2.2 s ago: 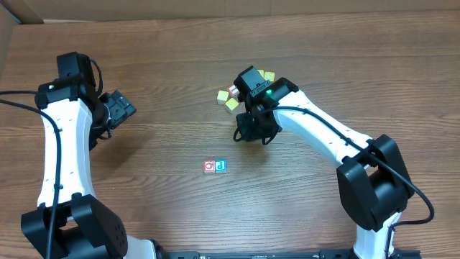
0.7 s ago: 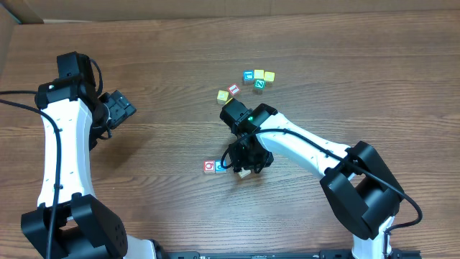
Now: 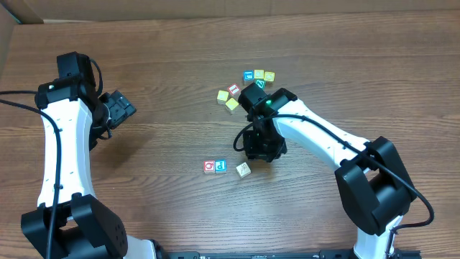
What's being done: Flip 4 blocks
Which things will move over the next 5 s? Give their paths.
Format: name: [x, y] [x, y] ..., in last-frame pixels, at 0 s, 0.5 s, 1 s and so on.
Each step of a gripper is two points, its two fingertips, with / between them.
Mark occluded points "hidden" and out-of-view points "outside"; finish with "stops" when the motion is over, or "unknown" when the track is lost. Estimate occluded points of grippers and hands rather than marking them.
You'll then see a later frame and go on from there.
white picture block: [244, 170] [244, 170] [239, 170] [236, 170] [235, 169] hidden hidden hidden hidden hidden [234, 166]
robot's right gripper: [251, 160]/[261, 159] [256, 171]/[259, 171] [249, 172]/[252, 173] [243, 167]/[246, 167] [247, 166]/[247, 166] [237, 183]/[237, 183] [239, 180]/[239, 180] [238, 179]/[238, 179] [237, 178]/[237, 178] [233, 180]/[233, 180] [245, 162]/[245, 162]

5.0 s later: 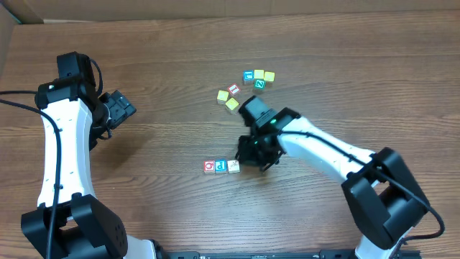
robot's right gripper: [245, 162]/[245, 162] [250, 154]/[250, 154] [253, 162]/[253, 162] [247, 167]/[247, 167] [244, 166]/[244, 166] [241, 166]/[241, 166] [240, 165]/[240, 165] stops

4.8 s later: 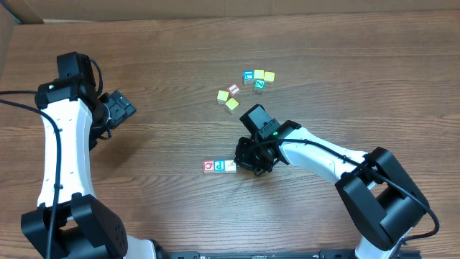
robot's right gripper: [238, 164]/[240, 165] [240, 160]/[244, 161] [247, 147]/[256, 148] [251, 121]/[267, 120] [242, 141]/[265, 133] [236, 97]/[265, 89] [229, 103]/[252, 96] [224, 104]/[247, 96] [225, 107]/[246, 100] [228, 93]/[250, 87] [225, 112]/[249, 105]

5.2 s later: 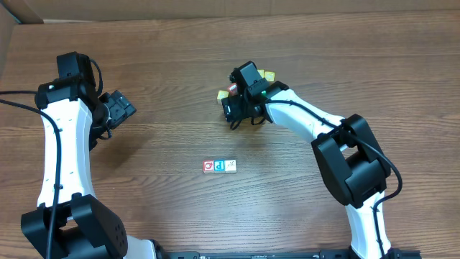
robot's right gripper: [226, 111]/[251, 104] [246, 85]/[269, 86] [246, 83]/[267, 85] [248, 89]/[270, 91] [247, 88]/[269, 86] [246, 87]/[264, 85] [243, 87]/[262, 85] [250, 87]/[263, 85] [249, 84]/[261, 82] [250, 87]/[262, 85] [252, 88]/[261, 87]

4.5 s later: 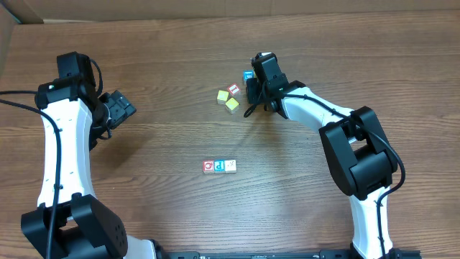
green letter block: hidden hidden [267, 131] [252, 154] [249, 157] [246, 160] stops
robot's right gripper: [250, 87]/[262, 85] [252, 88]/[261, 87] [260, 130]/[270, 130] [246, 153]/[257, 152] [242, 152]/[259, 150] [250, 140]/[253, 140] [257, 151]/[257, 151] [254, 153]/[254, 153] [253, 151]/[253, 151] [253, 151]/[253, 151] [254, 156]/[254, 156]

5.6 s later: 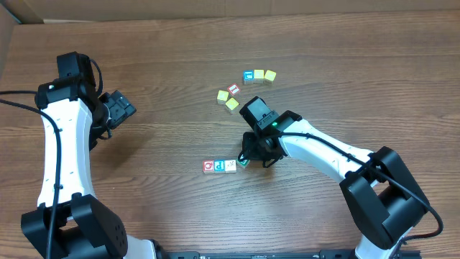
robot's right gripper: [253, 154]/[253, 154] [254, 160]/[254, 160] [254, 155]/[254, 155] [253, 161]/[253, 161] [252, 152]/[252, 152] [249, 153]/[249, 153] [247, 160]/[247, 160] [244, 162]/[246, 162] [245, 144]/[245, 144] [246, 145]/[246, 145] [249, 149]/[249, 149]

